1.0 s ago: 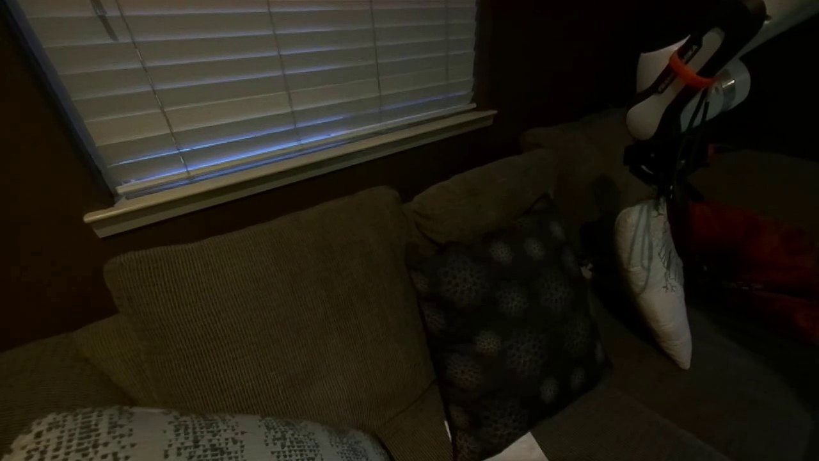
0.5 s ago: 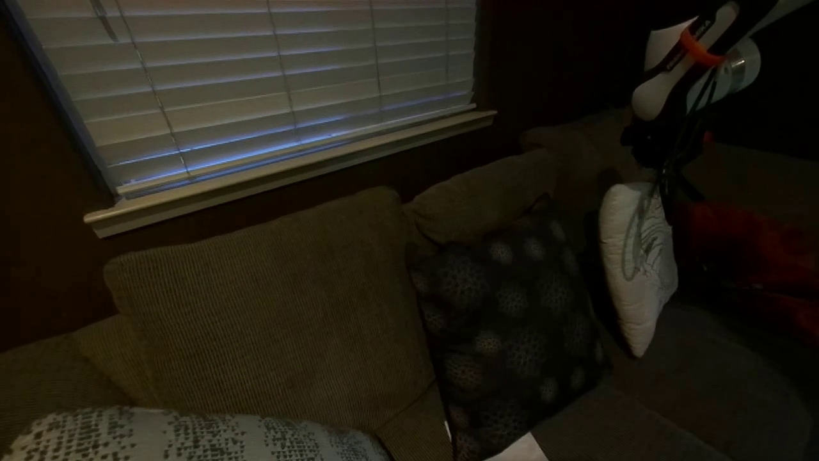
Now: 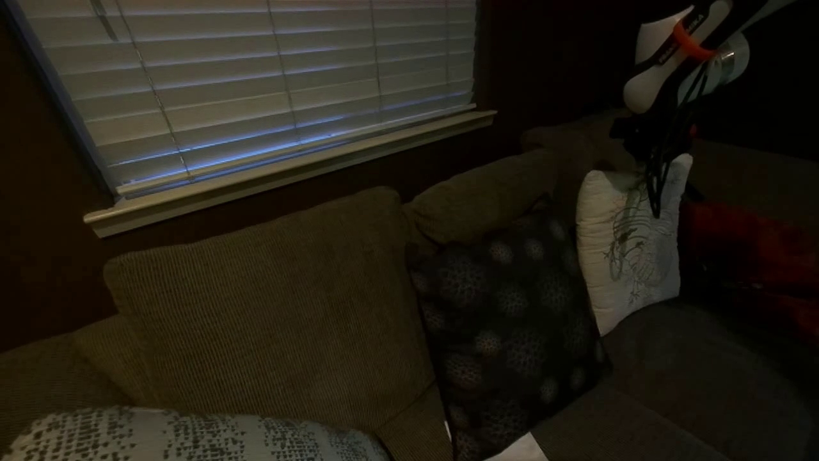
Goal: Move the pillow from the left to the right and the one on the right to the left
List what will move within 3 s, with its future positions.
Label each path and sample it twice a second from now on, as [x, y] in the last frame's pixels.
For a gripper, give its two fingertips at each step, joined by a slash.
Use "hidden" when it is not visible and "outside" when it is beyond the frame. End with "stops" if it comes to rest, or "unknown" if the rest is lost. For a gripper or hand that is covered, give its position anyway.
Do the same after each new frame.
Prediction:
white pillow with gray floral print: [630, 241] [629, 241] [623, 248] [615, 252] [605, 259] stops
gripper: [655, 171]/[654, 171] [657, 166]/[656, 166] [645, 174]/[644, 174] [624, 175]/[623, 175] [614, 174]/[603, 178] [620, 148]/[590, 162] [620, 127]/[583, 144]

